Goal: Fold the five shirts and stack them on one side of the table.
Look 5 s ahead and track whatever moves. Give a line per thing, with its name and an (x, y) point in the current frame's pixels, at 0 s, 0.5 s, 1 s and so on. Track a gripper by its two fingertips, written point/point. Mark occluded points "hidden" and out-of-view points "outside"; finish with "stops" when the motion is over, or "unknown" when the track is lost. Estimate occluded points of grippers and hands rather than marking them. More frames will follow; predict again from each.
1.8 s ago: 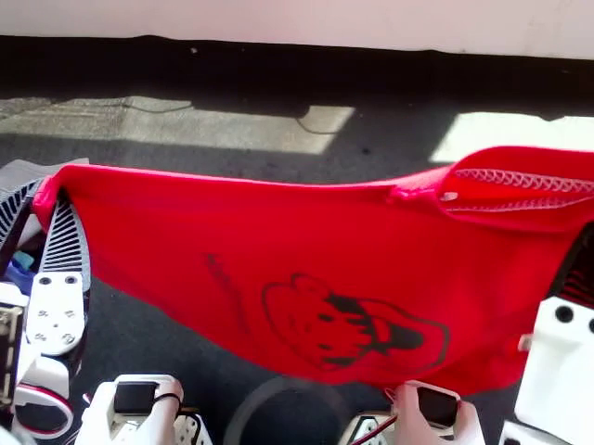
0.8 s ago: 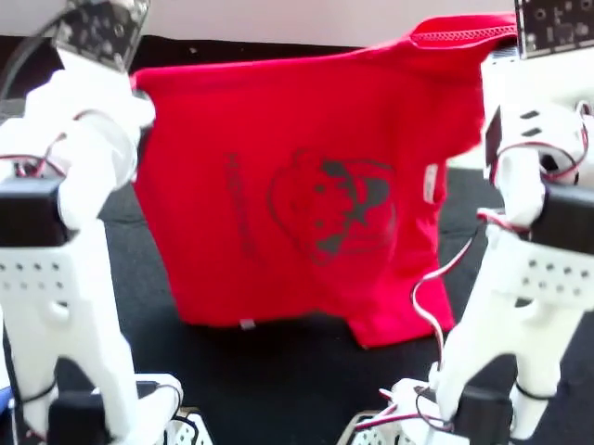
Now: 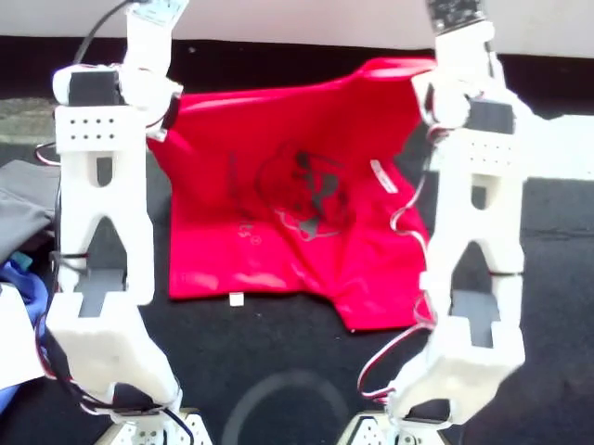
red T-shirt: (299, 197) (301, 189) (303, 182) (307, 209) (316, 261) (314, 240) (301, 202) (293, 215) (287, 228) (287, 237) (288, 247)
left gripper: (164, 100)/(175, 103) (134, 107)/(147, 110) (104, 113)/(118, 117) (64, 152)/(80, 158) (37, 203)/(57, 212) (73, 166)/(90, 174) (117, 119)/(130, 123) (141, 124)/(152, 128) (159, 134)/(170, 137) (156, 159)/(166, 162) (148, 190)/(159, 192)
right gripper: (430, 72)/(442, 71) (458, 62)/(472, 61) (487, 52)/(502, 51) (534, 116)/(549, 116) (576, 200)/(592, 201) (536, 122)/(554, 121) (468, 65)/(483, 63) (425, 96)/(437, 95) (391, 123)/(402, 122) (395, 132)/(406, 132) (396, 150)/(407, 150)

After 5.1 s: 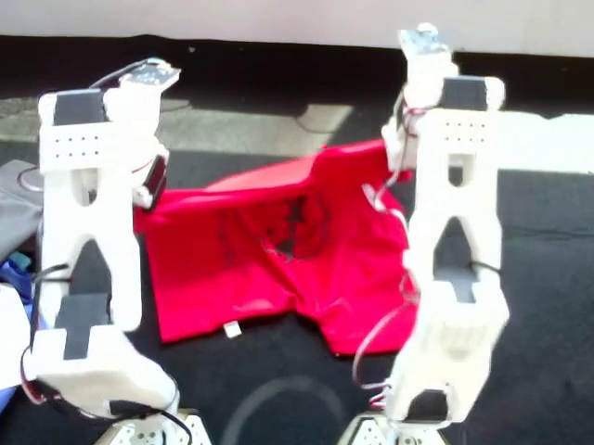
red T-shirt: (289, 250) (293, 258) (302, 263) (301, 264) (300, 265) (298, 265) (297, 261) (294, 251) (291, 240) stops
left gripper: (146, 200)/(156, 203) (152, 261)/(162, 264) (167, 299)/(177, 302) (163, 301)/(185, 306) (148, 277)/(178, 283) (138, 242)/(167, 246) (151, 232)/(176, 235) (155, 205)/(173, 207) (160, 178)/(171, 180) (145, 202)/(163, 203) (130, 225)/(154, 227)
right gripper: (395, 159)/(407, 159) (407, 240)/(419, 240) (412, 293)/(423, 292) (402, 303)/(421, 300) (398, 288)/(424, 281) (391, 234)/(418, 227) (379, 197)/(403, 192) (390, 184)/(408, 180) (402, 170)/(413, 169) (389, 221)/(406, 217) (375, 272)/(399, 265)

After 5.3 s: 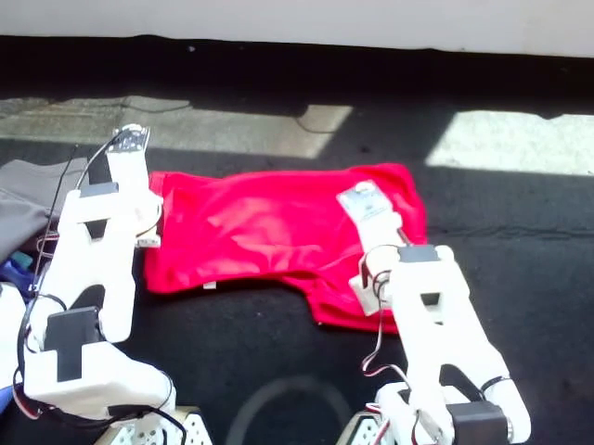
red T-shirt: (292, 240) (291, 237) (289, 235) (288, 233) (288, 233) (286, 230) (277, 216) stops
left gripper: (121, 239)/(149, 241) (126, 239)/(148, 241) (131, 239)/(147, 241) (133, 239)/(144, 241) (128, 242)/(139, 244) (128, 252)/(139, 254) (129, 253)/(140, 256) (129, 251)/(140, 254) (129, 245)/(140, 248) (129, 245)/(140, 248) (136, 234)/(155, 234)
right gripper: (368, 303)/(394, 294) (350, 308)/(376, 297) (333, 313)/(357, 300) (321, 318)/(341, 305) (331, 320)/(340, 314) (339, 294)/(348, 288) (340, 218)/(350, 213) (355, 171)/(367, 168) (334, 183)/(359, 176) (306, 202)/(327, 195) (335, 193)/(356, 186)

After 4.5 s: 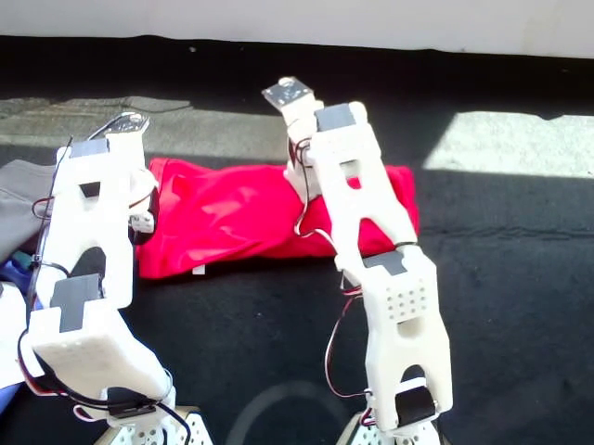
red T-shirt: (277, 214) (277, 214) (277, 214) (277, 214) (239, 222) (254, 221) (284, 217) (302, 214) stops
left gripper: (129, 245)/(140, 248) (136, 234)/(155, 234) (143, 224)/(170, 220) (158, 220)/(172, 218) (113, 229)/(123, 227) (176, 218)/(186, 218) (269, 202)/(279, 205) (333, 196)/(343, 200) (329, 204)/(342, 209) (309, 209)/(327, 217) (309, 212)/(326, 219)
right gripper: (306, 202)/(327, 195) (335, 193)/(356, 186) (363, 184)/(386, 178) (399, 237)/(419, 233) (418, 284)/(437, 281) (426, 304)/(444, 303) (432, 319)/(450, 319) (436, 327)/(453, 329) stops

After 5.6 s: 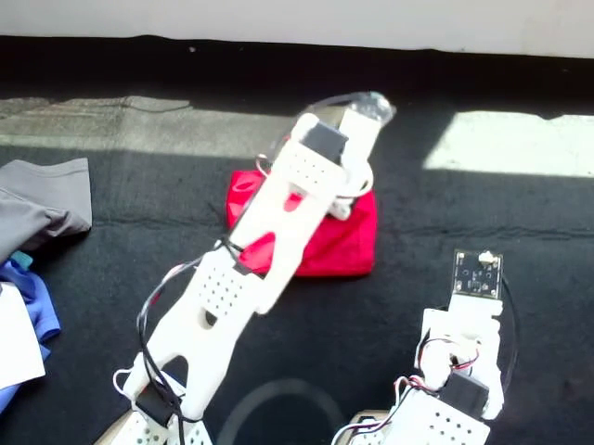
left gripper: (325, 213)/(335, 218) (336, 215)/(346, 221) (346, 216)/(356, 222) (330, 220)/(340, 225) (352, 240)/(361, 246) (348, 242)/(358, 249) (322, 169)/(333, 173) (334, 177)/(345, 181) (326, 165)/(337, 168) (265, 155)/(276, 159) (192, 197)/(204, 199)
right gripper: (436, 327)/(453, 329) (436, 327)/(453, 329) (436, 327)/(453, 329) (436, 327)/(453, 329) (436, 327)/(453, 329) (436, 327)/(453, 329) (436, 327)/(453, 329) (436, 327)/(453, 329) (437, 326)/(454, 328) (439, 308)/(457, 310) (409, 234)/(435, 235)

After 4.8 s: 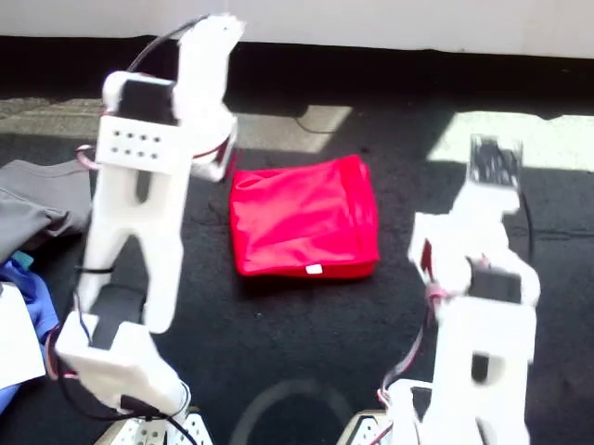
red T-shirt: (305, 220) (305, 220) (305, 220) (305, 219) (381, 202) (447, 184) (475, 174) (491, 168) stops
left gripper: (215, 175)/(227, 178) (145, 240)/(157, 241) (149, 255)/(162, 256) (149, 255)/(162, 256) (149, 255)/(162, 256) (149, 255)/(162, 256) (149, 254)/(162, 255) (125, 241)/(142, 240) (24, 236)/(48, 229) (10, 235)/(35, 227) (33, 204)/(47, 200)
right gripper: (430, 250)/(452, 252) (368, 202)/(400, 202) (338, 208)/(371, 209) (342, 208)/(361, 209) (417, 192)/(429, 194) (481, 179)/(497, 183) (507, 176)/(529, 182) (523, 163)/(550, 171) (514, 144)/(541, 152) (523, 121)/(550, 130) (560, 154)/(583, 164)

